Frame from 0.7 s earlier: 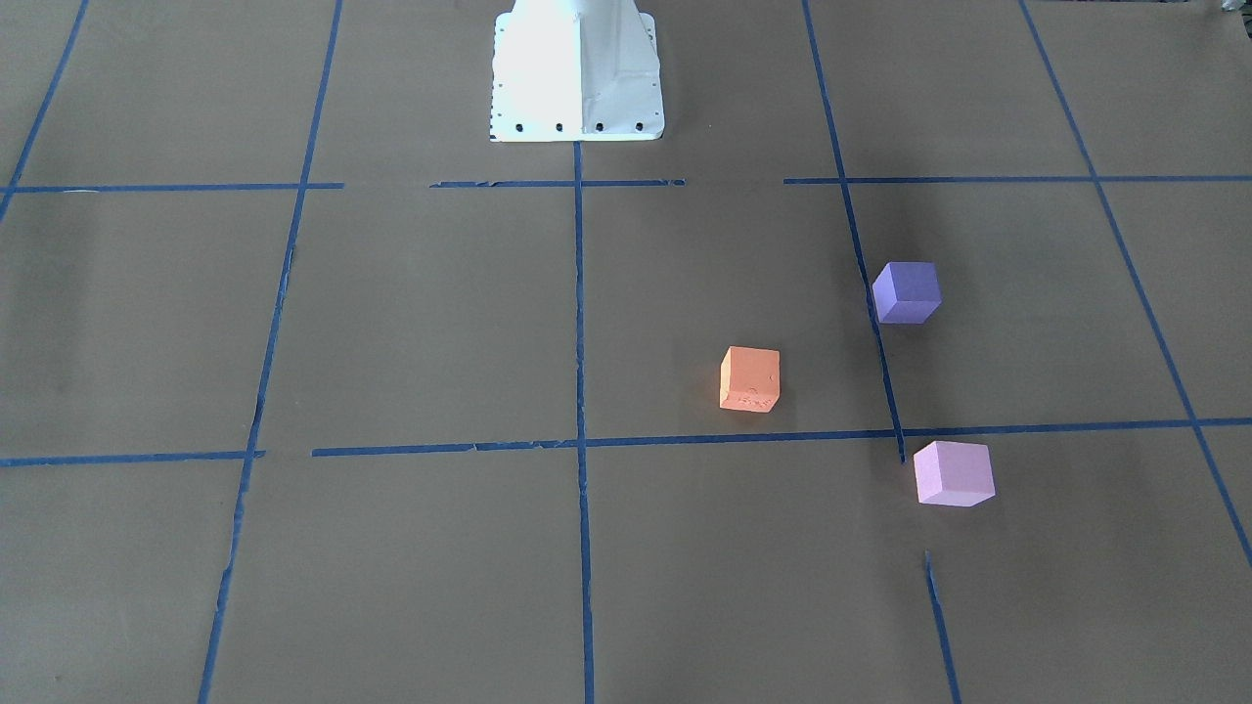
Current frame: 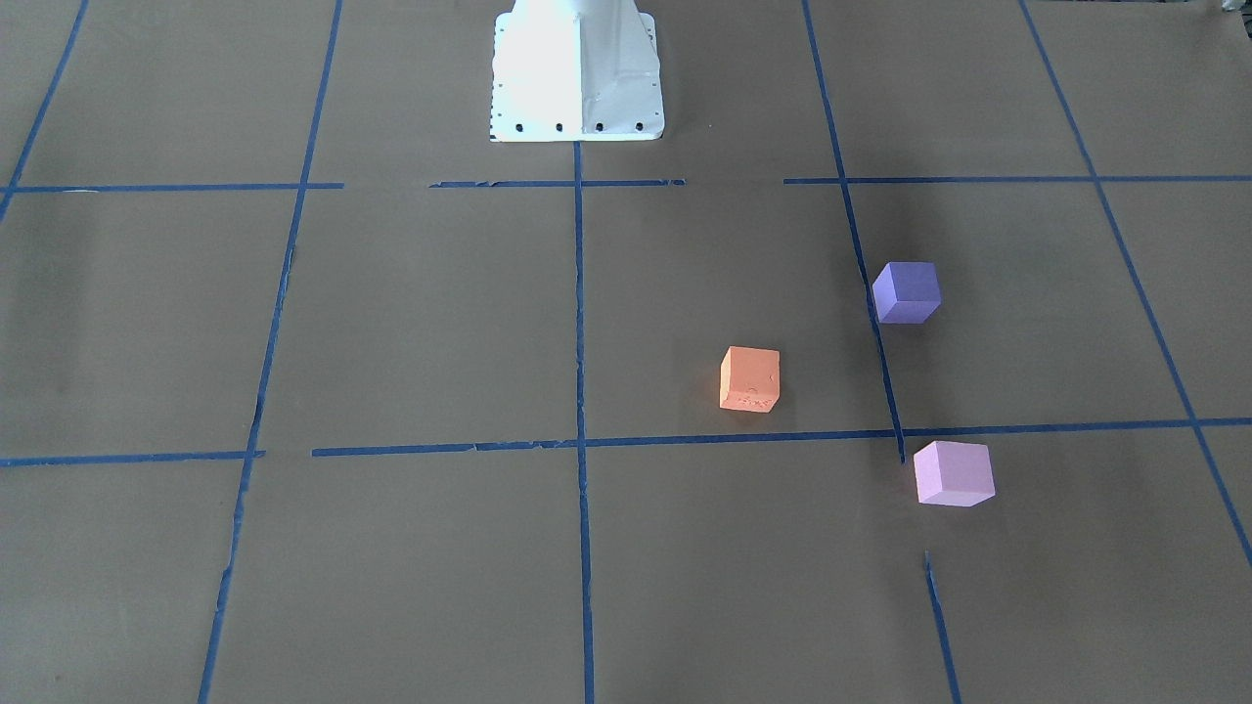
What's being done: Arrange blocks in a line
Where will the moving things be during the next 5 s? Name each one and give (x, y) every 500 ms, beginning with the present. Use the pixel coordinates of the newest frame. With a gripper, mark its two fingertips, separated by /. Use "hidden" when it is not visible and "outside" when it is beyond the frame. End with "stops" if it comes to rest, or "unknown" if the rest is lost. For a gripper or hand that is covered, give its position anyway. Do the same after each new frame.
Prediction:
orange block: (749, 379) (749, 379) (749, 379) (749, 379) (749, 379) (752, 379) (755, 379) (776, 379) (863, 378) (904, 377) (915, 377)
robot's left gripper: outside (1244, 342)/(1162, 322) (957, 374)/(882, 353) (801, 378)/(732, 365) (787, 381)/(720, 376) (776, 379)/(712, 377) (769, 383)/(713, 380) (818, 371)/(777, 366) (907, 376)/(866, 377) (946, 378)/(905, 380) (951, 376)/(910, 378)

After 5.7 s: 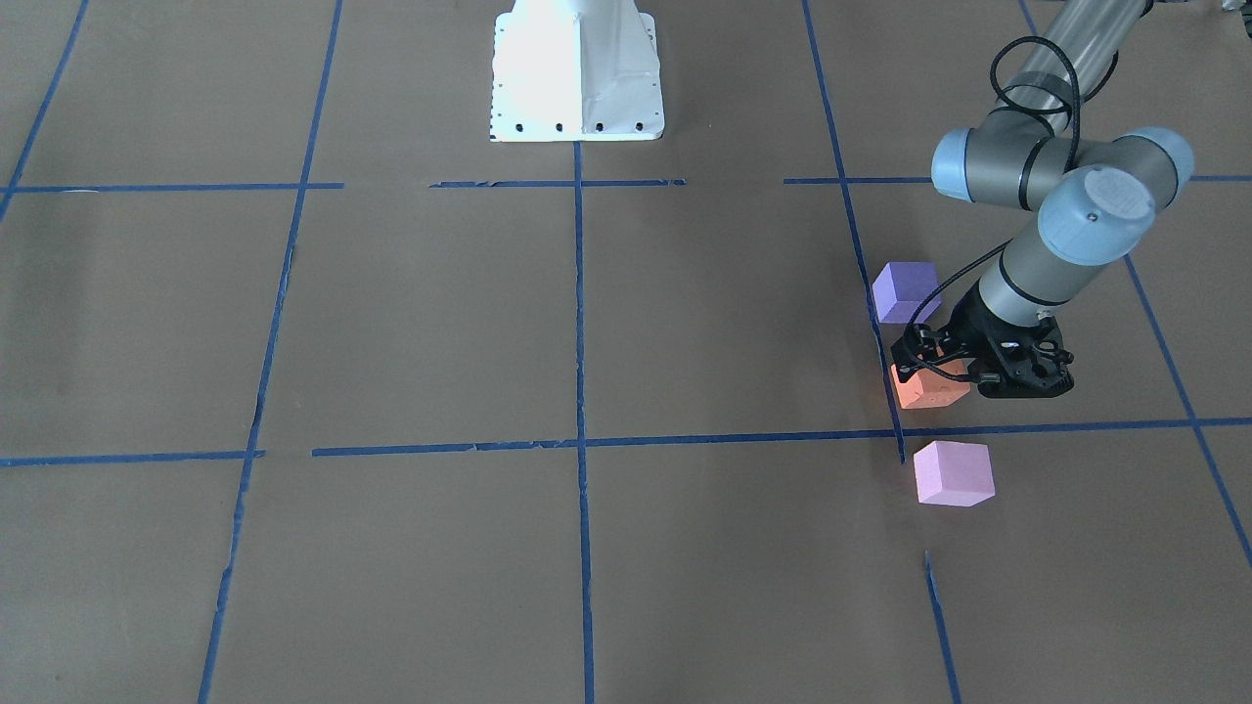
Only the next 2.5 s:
robot's left gripper: (964, 375)/(899, 375) (1072, 382)/(997, 381) outside/(1239, 334) outside stops

